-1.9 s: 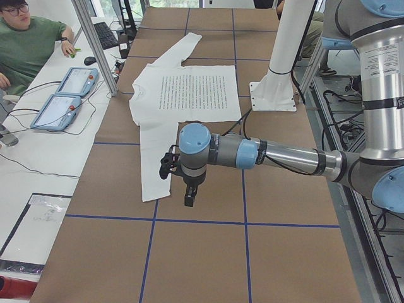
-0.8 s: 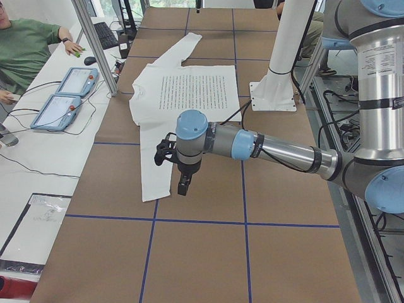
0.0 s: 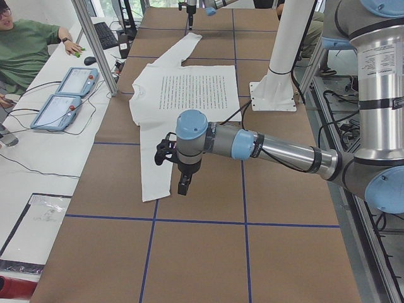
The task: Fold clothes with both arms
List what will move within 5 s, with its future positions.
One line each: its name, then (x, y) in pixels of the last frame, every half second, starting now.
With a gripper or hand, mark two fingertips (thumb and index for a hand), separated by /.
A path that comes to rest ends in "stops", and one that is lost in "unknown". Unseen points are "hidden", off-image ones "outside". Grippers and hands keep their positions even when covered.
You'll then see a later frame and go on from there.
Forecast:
hand on the right: (69, 54)/(80, 54) (69, 55)/(80, 54) (69, 55)/(79, 55) (64, 63)/(71, 65) (56, 73)/(61, 76) (57, 74)/(61, 77) (58, 74)/(63, 77) (59, 74)/(64, 76) (59, 73)/(64, 75) stops
robot's right gripper: (190, 31)/(190, 26) (192, 35)/(191, 30) (192, 36)/(192, 32) (191, 36)/(191, 34) (189, 35)/(189, 35) (185, 29)/(185, 29) (178, 21)/(178, 21) (173, 31)/(173, 31) (164, 50)/(164, 50) (162, 77)/(162, 77) (163, 88)/(163, 87)

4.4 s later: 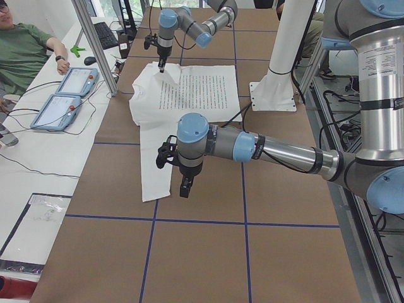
hand on the right: (59, 73)/(64, 74) (60, 71)/(64, 73) (60, 69)/(64, 72) (60, 68)/(64, 70) (66, 69)/(73, 68) (68, 69)/(76, 67) (68, 69)/(75, 68) (67, 69)/(74, 69) (66, 69)/(73, 69) (66, 69)/(71, 68) (57, 68)/(64, 71)
robot's left gripper: (186, 194)/(192, 174) (186, 194)/(192, 173) (183, 191)/(190, 171) (160, 173)/(171, 155) (149, 172)/(162, 156) (159, 180)/(169, 163) (164, 195)/(171, 179) (166, 199)/(171, 185) (165, 198)/(169, 186) (167, 197)/(170, 187) (168, 195)/(171, 189)
robot's right gripper: (162, 72)/(162, 71) (163, 86)/(163, 86) (161, 92)/(162, 87) (154, 82)/(158, 73) (153, 57)/(154, 48) (161, 33)/(159, 26) (174, 23)/(171, 17) (181, 18)/(179, 12) stops

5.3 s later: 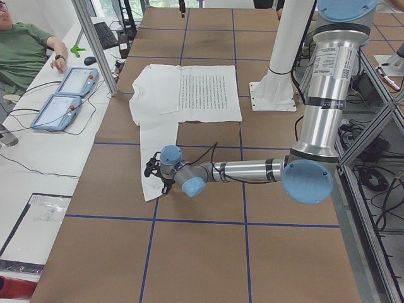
white long-sleeved printed shirt: (179, 105) (179, 103) (179, 101) (181, 97) (183, 95) stops
hand on the right: (52, 68)/(59, 73) (52, 68)/(59, 73) (52, 68)/(59, 73) (52, 68)/(59, 73) (52, 69)/(59, 73) (52, 69)/(59, 73) (51, 69)/(59, 73) (51, 69)/(58, 73) (41, 49)/(45, 49) (31, 27)/(30, 22) (24, 15)/(19, 8)
robot's left gripper: (168, 187)/(168, 187) (158, 163)/(158, 163) (141, 130)/(141, 130) (148, 88)/(148, 87) (160, 68)/(160, 68) (169, 62)/(169, 62) (178, 65)/(178, 64) (187, 71)/(187, 70) (192, 76)/(193, 66) (177, 89)/(182, 77) (154, 111)/(164, 100)
robot's right gripper: (183, 18)/(181, 12) (183, 18)/(181, 12) (183, 18)/(181, 12) (183, 18)/(181, 12) (183, 18)/(181, 12) (183, 18)/(182, 12) (183, 18)/(182, 12) (183, 18)/(182, 13) (181, 22)/(180, 16) (178, 36)/(177, 30) (173, 59)/(174, 51)

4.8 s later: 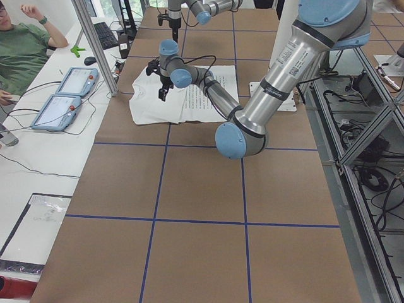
hand on the right: (25, 14)/(21, 7) (22, 16)/(17, 9) (20, 18)/(13, 11) (17, 19)/(10, 13) (15, 21)/(7, 15) (13, 22)/(5, 16) stops
robot's left gripper: (163, 101)/(171, 89) (147, 121)/(159, 110) stops
robot's right gripper: (176, 49)/(176, 42) (173, 73)/(174, 64) (175, 88)/(176, 79) (176, 92)/(176, 84) (176, 93)/(176, 87) (176, 94)/(176, 90) (176, 91)/(176, 91) (174, 81)/(174, 81) (173, 80)/(173, 80) (175, 91)/(175, 85) (177, 93)/(177, 88)

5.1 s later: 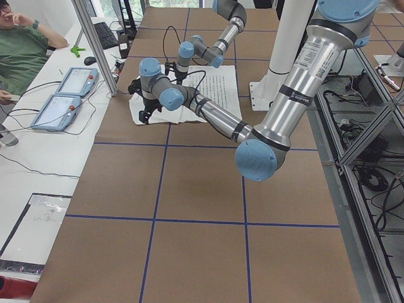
hand on the left: (12, 95)/(13, 100) (12, 95)/(13, 100) (12, 95)/(13, 100) (12, 95)/(13, 100) (12, 95)/(13, 100) (12, 95)/(13, 100) (16, 90)/(17, 96) (31, 71)/(33, 77) (46, 52)/(50, 58) (54, 45)/(58, 51) (55, 50)/(60, 55)
hand on the right: (13, 22)/(4, 16) (13, 22)/(4, 16) (12, 22)/(4, 16) (12, 22)/(4, 16) (14, 22)/(6, 16) (16, 23)/(8, 16) (18, 26)/(11, 20) (23, 38)/(17, 35) (27, 51)/(23, 50) (33, 57)/(31, 57) (39, 57)/(41, 56)
robot's left gripper: (147, 123)/(159, 112) (147, 123)/(159, 112) (147, 123)/(159, 112) (147, 123)/(159, 112) (147, 123)/(159, 112) (147, 123)/(159, 112) (147, 123)/(159, 112) (149, 120)/(160, 108) (172, 114)/(179, 100) (199, 114)/(203, 98) (223, 117)/(223, 103)
robot's right gripper: (177, 93)/(177, 88) (178, 93)/(178, 88) (178, 92)/(178, 90) (178, 90)/(178, 90) (177, 77)/(177, 77) (179, 70)/(179, 69) (179, 69)/(179, 69) (180, 70)/(179, 64) (196, 61)/(195, 54) (212, 62)/(212, 57) (220, 61)/(220, 55)

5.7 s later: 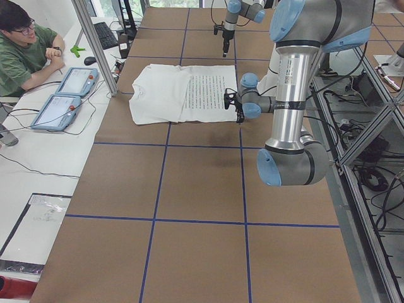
white long-sleeved printed shirt: (185, 94) (185, 94) (185, 94) (184, 94) (184, 93) (183, 92) (183, 92) (183, 92) (187, 90) (191, 89) (196, 87)
hand on the left: (57, 57)/(62, 60) (57, 57)/(62, 60) (56, 55)/(60, 58) (34, 40)/(41, 39) (28, 37)/(35, 35) (28, 39)/(35, 35) (28, 40)/(35, 36) stops
hand on the right: (48, 58)/(56, 56) (48, 58)/(56, 56) (48, 58)/(54, 55) (50, 54)/(48, 55) (50, 54)/(47, 56) stops
robot's left gripper: (237, 122)/(236, 111) (240, 123)/(239, 115) (240, 120)/(239, 117) (239, 116)/(239, 116) (239, 107)/(239, 106) (239, 104)/(239, 104) (239, 103)/(239, 102) (239, 102)/(239, 102) (239, 102)/(239, 101) (240, 101)/(240, 101) (248, 87)/(248, 87)
robot's right gripper: (224, 57)/(224, 51) (224, 57)/(224, 51) (224, 57)/(224, 51) (224, 57)/(224, 50) (228, 56)/(227, 50) (231, 64)/(231, 59) (231, 67)/(231, 63) (232, 68)/(232, 64) (233, 68)/(233, 66) (234, 65)/(234, 65) (240, 46)/(240, 46)

